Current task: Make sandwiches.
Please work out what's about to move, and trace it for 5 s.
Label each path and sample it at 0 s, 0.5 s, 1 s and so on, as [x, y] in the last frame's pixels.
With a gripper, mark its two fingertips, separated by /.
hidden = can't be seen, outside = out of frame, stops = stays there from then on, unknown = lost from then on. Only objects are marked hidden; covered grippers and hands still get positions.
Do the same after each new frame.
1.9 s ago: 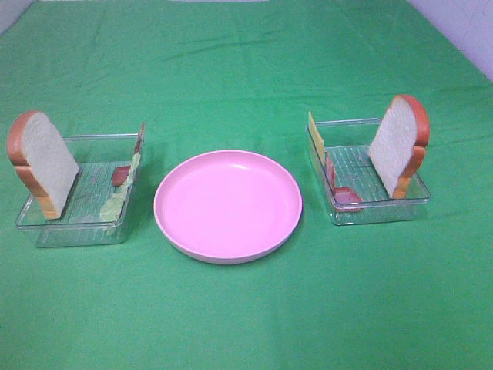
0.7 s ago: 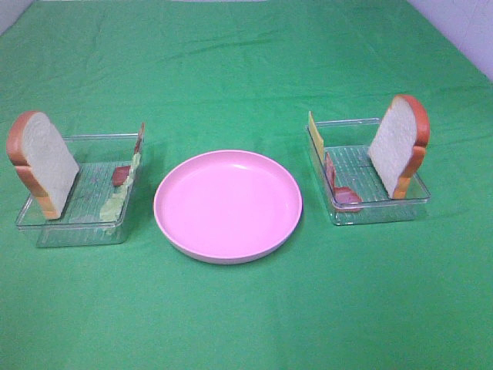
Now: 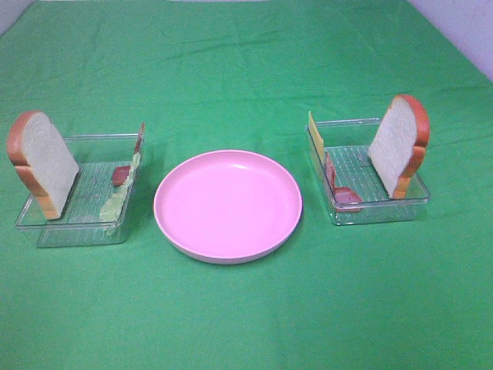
bread slice: [42, 163] [42, 163] [42, 163] [42, 163] [42, 163] [42, 163] [42, 163] [41, 151] [49, 94] [110, 71] [220, 126]
left gripper: outside outside outside outside [0, 112]/[16, 111] [4, 150]/[56, 148] [15, 153]/[58, 150] [16, 141]/[47, 138] [16, 82]/[40, 75] [72, 57]/[94, 48] [189, 118]/[209, 107]

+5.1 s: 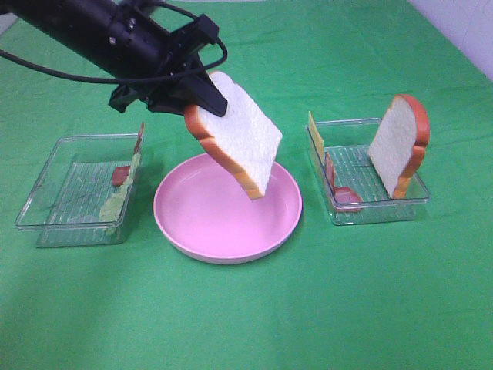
bread slice: [235, 133] [247, 169] [246, 186] [242, 196] [235, 201] [228, 206] stops
green lettuce leaf: [121, 193] [121, 193] [121, 193] [121, 193] [121, 193] [121, 193] [121, 193] [121, 193] [120, 193] [124, 181] [206, 151]
left gripper: [205, 126]/[224, 115] [225, 159]/[244, 149] [229, 173]/[251, 160] [207, 164]/[237, 154] [166, 140]/[208, 136] [125, 115]/[180, 118] [110, 144]/[164, 150] [102, 183]/[151, 190] [118, 185]/[130, 187] [119, 174]/[127, 175] [199, 141]/[206, 137]

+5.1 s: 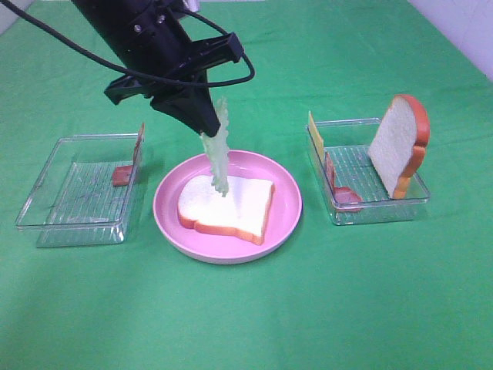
green lettuce leaf: [218, 147] [250, 169] [233, 185] [223, 197] stops
bacon strip: [131, 160] [131, 160] [131, 160] [131, 160] [131, 160] [131, 160] [131, 160] [130, 160] [127, 158] [169, 122] [234, 128]
left gripper: [210, 136]/[217, 132] [237, 158]/[243, 153] [210, 176]/[216, 171] [187, 173]/[229, 171] [148, 117]/[201, 119] [108, 106]/[161, 112] [102, 138]/[153, 142] [118, 149]/[138, 150] [122, 148]/[129, 149] [157, 110]/[164, 108] [226, 114]/[233, 109]

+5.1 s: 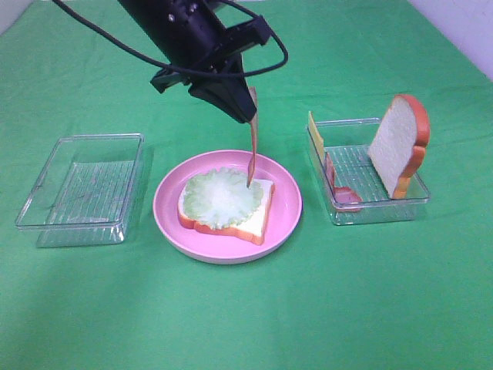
bacon strip: [253, 137] [244, 182] [234, 193] [228, 198] stops
left gripper: [246, 123]/[254, 116] [229, 162]/[236, 158] [199, 167]/[219, 166] [176, 143]/[233, 143] outside outside outside outside outside outside outside

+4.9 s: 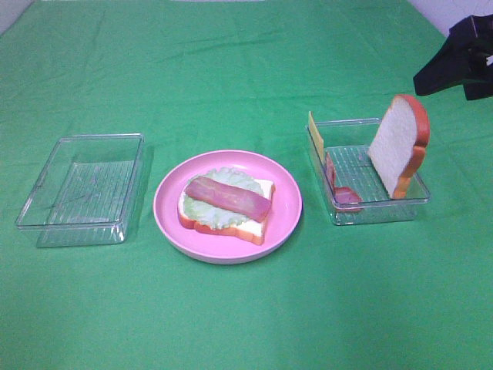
bacon strip: [339, 187] [339, 187] [339, 187] [340, 167] [340, 144] [337, 120] [257, 109] [198, 142] [186, 187] [213, 203] [213, 206]
right gripper: [415, 83]/[419, 94] [348, 121]/[387, 118] [324, 165]/[361, 163] [327, 146]/[354, 146] [331, 124]/[347, 126] [331, 101]/[336, 105] [252, 84]/[258, 92] [192, 120]/[197, 127] [180, 169]/[184, 174] [211, 181]/[250, 182] [243, 129]/[290, 129]

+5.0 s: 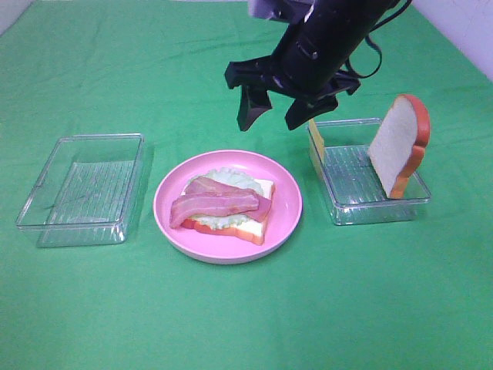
yellow cheese slice: [316, 143] [316, 143] [316, 143] [317, 144] [318, 139] [295, 112] [228, 131] [211, 178] [213, 195] stops
right gripper: [243, 129]/[290, 129] [280, 90]/[328, 93] [288, 127]/[331, 123] [303, 145]/[330, 140] [314, 141]/[319, 139] [294, 110]/[299, 110] [226, 122]/[232, 126] [214, 170]/[220, 171] [227, 163]/[263, 160] [299, 91]/[350, 85] [378, 73]/[434, 71]

